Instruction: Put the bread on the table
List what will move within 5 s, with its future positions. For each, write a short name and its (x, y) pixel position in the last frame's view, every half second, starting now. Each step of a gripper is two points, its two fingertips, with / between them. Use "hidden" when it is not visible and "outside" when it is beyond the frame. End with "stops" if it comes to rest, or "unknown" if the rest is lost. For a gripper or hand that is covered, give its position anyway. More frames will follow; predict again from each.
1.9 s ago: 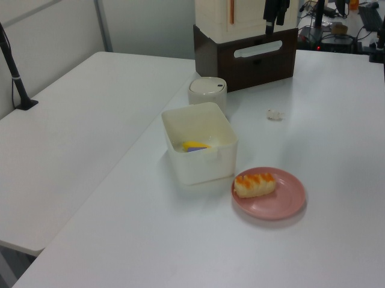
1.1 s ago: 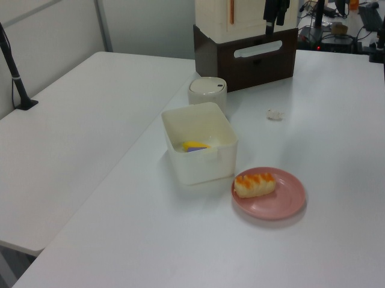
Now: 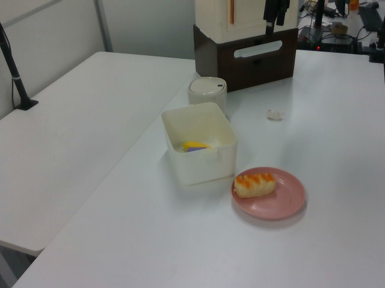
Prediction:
gripper: (280, 26)/(270, 35) (280, 26)/(270, 35) (280, 27)/(270, 35) (281, 32)/(276, 42) (279, 58)/(280, 73) (273, 92)/(274, 112) (272, 116)/(269, 139) (262, 147)/(254, 171) (263, 159)/(259, 186) (264, 170)/(261, 196) (261, 180)/(260, 187)

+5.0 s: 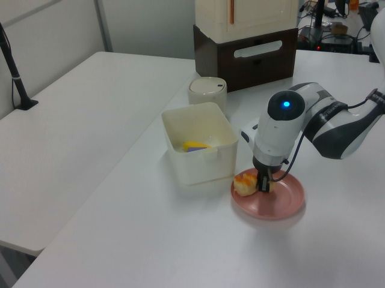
golden bread roll: (253, 184) (255, 167) (273, 149) (280, 118) (278, 120) (278, 128) (280, 131) stops
gripper: (261, 180)/(260, 187) (259, 164)/(260, 167) (279, 140)/(281, 143) (284, 112)/(286, 114) (284, 113)/(286, 115) (281, 122)/(284, 125) (273, 112)/(286, 127) (266, 84)/(276, 100) (275, 57)/(285, 70) (283, 42)/(288, 51) (277, 25)/(271, 35)

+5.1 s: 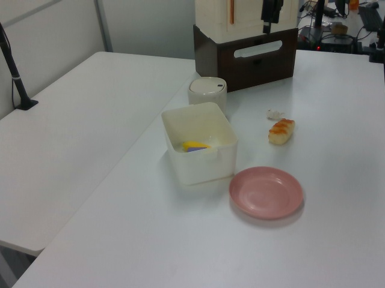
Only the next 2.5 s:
gripper: (275, 23)/(266, 33) (280, 16)/(268, 23) (284, 25)/(273, 32) (286, 26)/(275, 33) stops

